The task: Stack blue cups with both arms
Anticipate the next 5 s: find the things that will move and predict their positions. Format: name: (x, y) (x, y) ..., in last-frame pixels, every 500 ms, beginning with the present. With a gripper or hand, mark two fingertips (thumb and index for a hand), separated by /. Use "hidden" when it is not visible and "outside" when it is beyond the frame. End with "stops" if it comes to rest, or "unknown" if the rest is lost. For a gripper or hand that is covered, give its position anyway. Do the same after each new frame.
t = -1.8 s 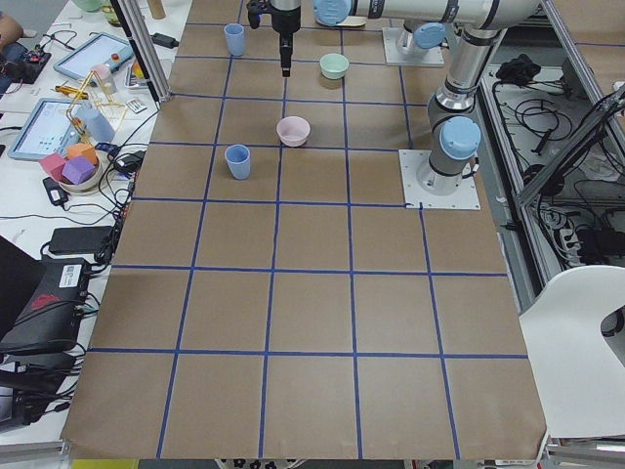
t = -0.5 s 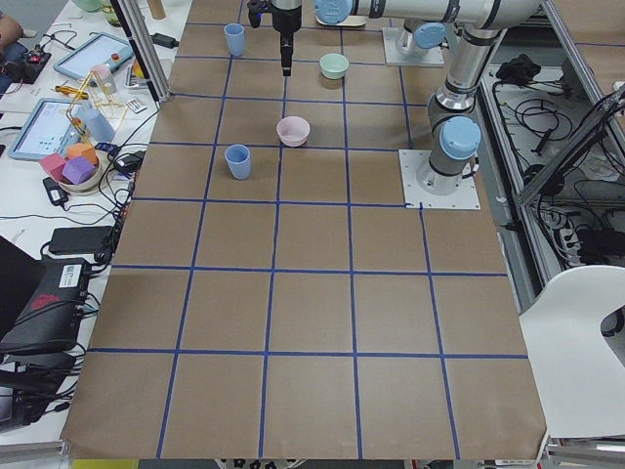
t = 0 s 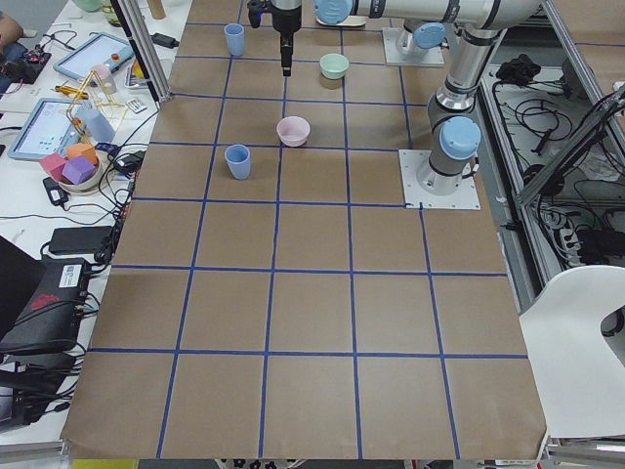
blue cup: (238, 161) (238, 161) (238, 161) (238, 161) (238, 161) (238, 161) (238, 161) (237, 149) (236, 131) (239, 114) (260, 100)
robot's left gripper: (287, 77)/(288, 58) (287, 77)/(288, 58) (287, 77)/(288, 58) (282, 77)/(283, 58) (248, 104)/(256, 86) (230, 137)/(245, 122) (234, 155)/(248, 141) (240, 154)/(243, 150) (238, 141)/(239, 141) (243, 95)/(244, 95) (268, 73)/(268, 72)
robot's right gripper: outside outside outside outside outside (231, 4)/outside (234, 19)/(235, 7) (236, 25)/(237, 14) (239, 31)/(240, 20) (238, 34)/(240, 24) (239, 36)/(241, 26)

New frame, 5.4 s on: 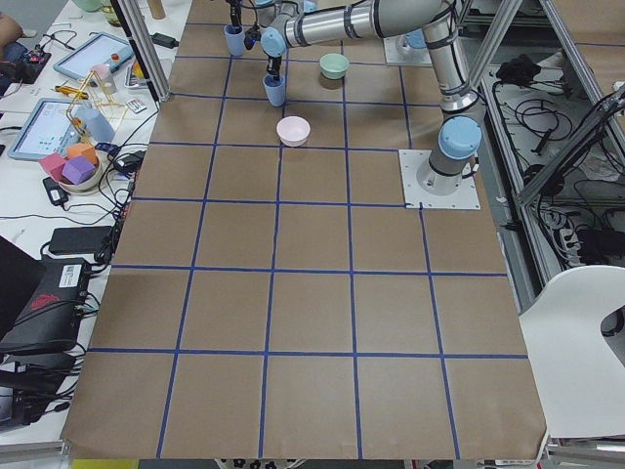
blue cup: (234, 39) (235, 36) (235, 34) (246, 38) (259, 43) (271, 55) (275, 61) (275, 66) (275, 71) (275, 76) (275, 78)
human hand: outside outside outside outside (607, 18)/(597, 29) (618, 44)/(611, 50) (619, 54)/(610, 62) (617, 55)/(610, 64) (618, 50)/(615, 59) (618, 45)/(620, 54) outside
robot's left gripper: (277, 81)/(278, 80) (277, 76)/(279, 67) (278, 50)/(280, 31) (300, 48)/(298, 30) (283, 65)/(283, 44) (276, 68)/(276, 47) stops
robot's right gripper: (240, 36)/(241, 29) (240, 34)/(240, 33) (238, 28)/(238, 28) (243, 27)/(243, 26) (262, 34)/(262, 33) (276, 49)/(276, 48) (278, 55)/(278, 54) (279, 58)/(280, 57) (277, 59)/(277, 59) (274, 61)/(277, 54) (261, 24)/(263, 9)

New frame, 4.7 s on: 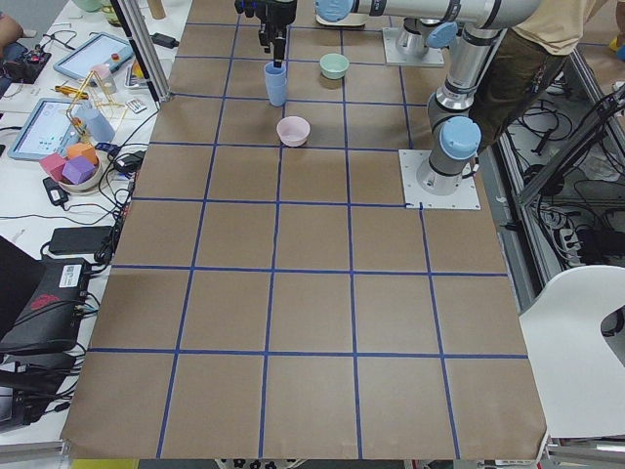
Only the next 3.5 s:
human hand: (618, 43)/(622, 52) outside outside (620, 70)/(610, 75) outside outside outside outside
robot's right gripper: (269, 54)/(272, 45) (264, 4)/outside outside outside stops

